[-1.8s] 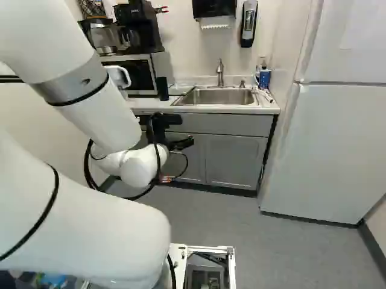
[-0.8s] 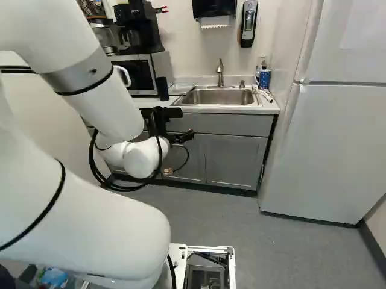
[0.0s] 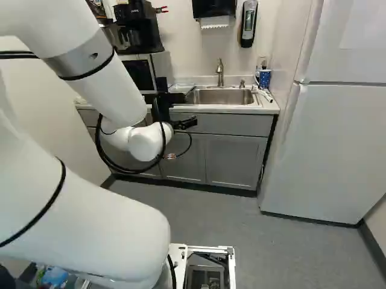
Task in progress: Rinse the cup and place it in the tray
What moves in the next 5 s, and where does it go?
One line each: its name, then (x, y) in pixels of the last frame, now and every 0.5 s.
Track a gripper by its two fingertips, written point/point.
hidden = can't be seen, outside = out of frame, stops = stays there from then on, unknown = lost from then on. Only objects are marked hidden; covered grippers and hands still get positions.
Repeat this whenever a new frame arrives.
black robot gripper: (196, 120)/(166, 118) (200, 115)/(170, 113) (202, 111)/(172, 109) (202, 105)/(172, 103) (203, 97)/(173, 96) (203, 89)/(173, 88) (204, 81)/(174, 80) (205, 76)/(175, 75) (207, 70)/(177, 70) (208, 66)/(178, 66) (209, 62)/(179, 62)

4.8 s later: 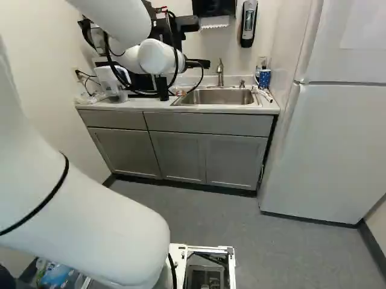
metal faucet handle: (220, 62) (220, 62) (220, 62) (219, 62) (213, 63) (207, 63) (201, 64) (206, 64) (214, 64) (223, 65) (229, 65)
dark blue cup: (162, 89) (162, 89) (162, 89) (160, 90) (151, 92) (142, 93) (134, 95) (136, 96) (142, 96) (148, 97) (149, 98)
black robot gripper: (209, 64)/(179, 63) (210, 60)/(179, 60) (210, 57)/(180, 56) stops

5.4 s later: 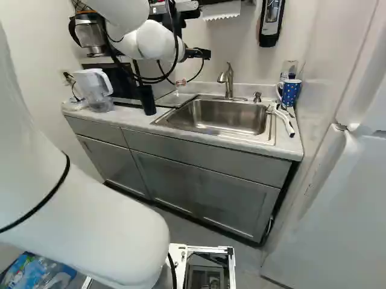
dark blue cup: (148, 100) (142, 102) (137, 105) stops
black robot gripper: (210, 54)/(180, 54) (210, 54)/(180, 54) (210, 54)/(180, 54) (211, 54)/(180, 54) (212, 55)/(182, 54) (213, 57)/(184, 56) (215, 63)/(186, 62) (218, 69)/(189, 70) (222, 70)/(192, 71) (225, 69)/(196, 70) (226, 67)/(197, 69)

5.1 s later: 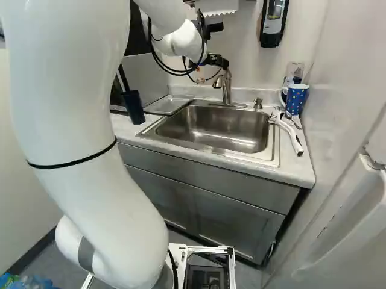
black robot gripper: (227, 67)/(198, 69) (229, 62)/(201, 63) (229, 61)/(201, 63) (229, 61)/(201, 63) (226, 62)/(197, 63) (217, 64)/(188, 64) (209, 72)/(178, 71) (202, 84)/(168, 82) (199, 95)/(162, 92) (205, 101)/(166, 97) (211, 103)/(172, 99)

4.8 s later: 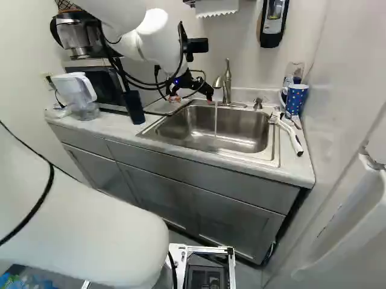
black robot gripper: (209, 102)/(170, 99) (213, 103)/(174, 100) (217, 104)/(178, 101) (208, 103)/(169, 101) (200, 103)/(160, 101) (189, 102)/(150, 101) (179, 101)/(141, 102) (168, 101)/(131, 102) (158, 101)/(123, 104) (148, 101)/(114, 104) (147, 101)/(112, 105)

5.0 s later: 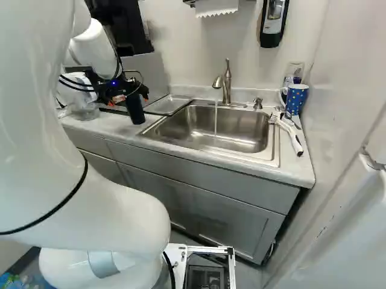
black robot gripper: (147, 101)/(112, 105) (147, 102)/(112, 106) (147, 104)/(113, 109) (147, 105)/(114, 110) (147, 105)/(114, 110) (148, 104)/(115, 109) (148, 103)/(116, 108) (149, 102)/(116, 108) (147, 103)/(118, 108) (143, 105)/(122, 109) (142, 105)/(123, 109)

